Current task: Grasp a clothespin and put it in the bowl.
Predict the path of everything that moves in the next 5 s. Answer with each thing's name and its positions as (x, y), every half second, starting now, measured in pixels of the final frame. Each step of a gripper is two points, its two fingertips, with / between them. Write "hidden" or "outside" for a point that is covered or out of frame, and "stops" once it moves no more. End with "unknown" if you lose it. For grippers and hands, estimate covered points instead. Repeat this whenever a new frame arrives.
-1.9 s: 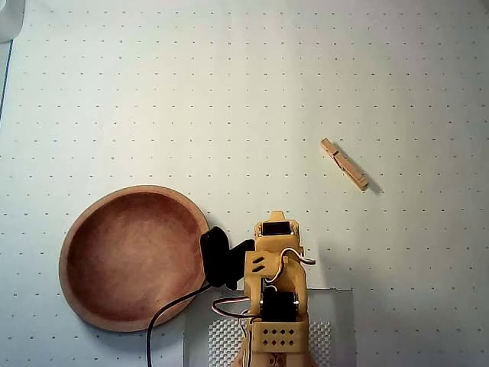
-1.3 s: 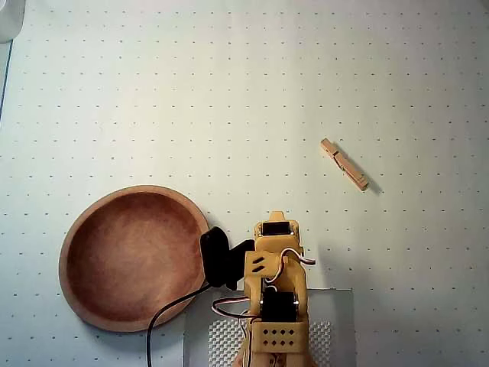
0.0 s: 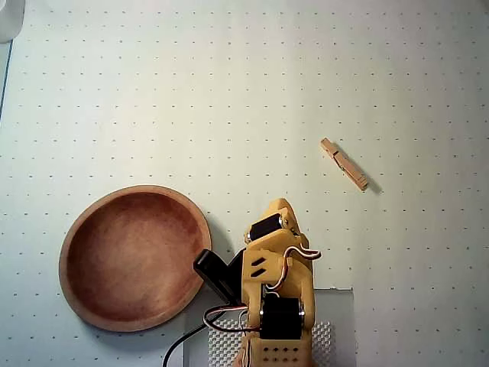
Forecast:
gripper: (283, 200)/(283, 200) (302, 165)/(302, 165) (313, 196)/(313, 196) (322, 200)/(322, 200) (363, 193)/(363, 193) (372, 169)/(372, 169) (356, 153)/(356, 153) (353, 152)/(353, 152) (358, 151)/(358, 151) stops

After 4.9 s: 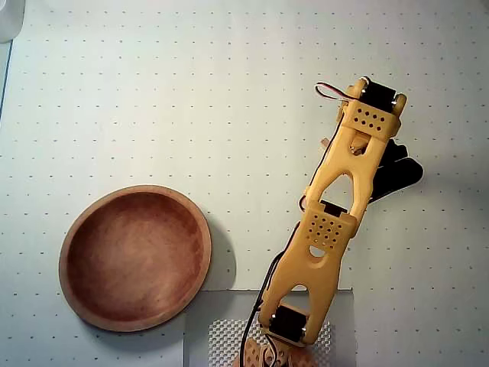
gripper: (364, 151)/(364, 151) (352, 146)/(352, 146) (353, 147)/(331, 159) (351, 152)/(329, 164) (346, 149)/(325, 160) (346, 152)/(325, 163) (347, 154)/(325, 165) (345, 154)/(339, 157) (345, 155)/(339, 157) (339, 120)/(333, 123) (310, 125)/(303, 129)

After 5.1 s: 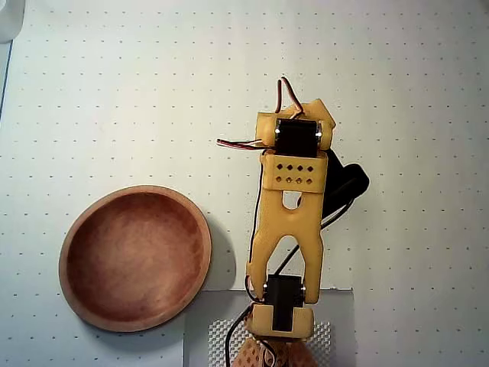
gripper: (300, 130)/(294, 133) (256, 156)/(249, 158) (197, 185)/(191, 189) (161, 213)/(156, 218) (154, 229)/(149, 235) (147, 229)/(143, 235) (132, 251)/(128, 257) (137, 258)/(133, 264) (154, 264)/(150, 270) (163, 270)/(159, 276) (172, 261)/(167, 266)

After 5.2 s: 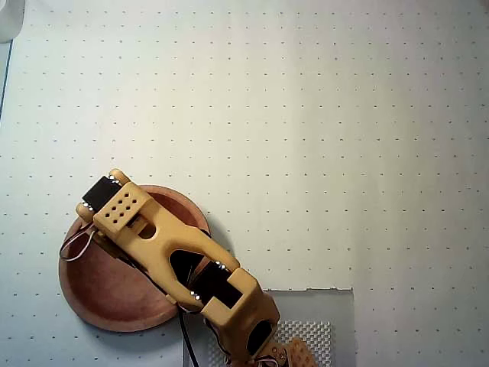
gripper: (173, 261)/(169, 267) (170, 259)/(165, 264) (166, 255)/(150, 273) (165, 254)/(143, 279) (153, 240)/(151, 243) (191, 195)/(191, 195) (241, 176)/(241, 176) (258, 129)/(258, 129) (279, 124)/(279, 124) (276, 154)/(276, 154) (275, 185)/(275, 185)

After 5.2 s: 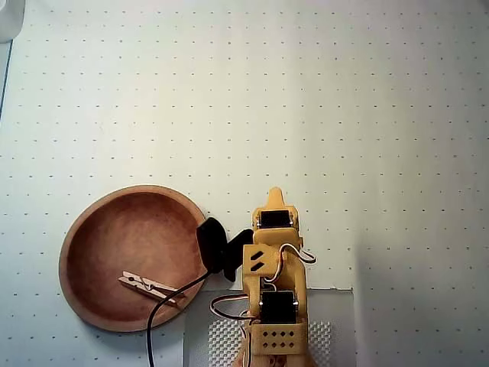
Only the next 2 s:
gripper: (275, 189)/(275, 189) (274, 199)/(274, 199) (274, 211)/(274, 211) stops

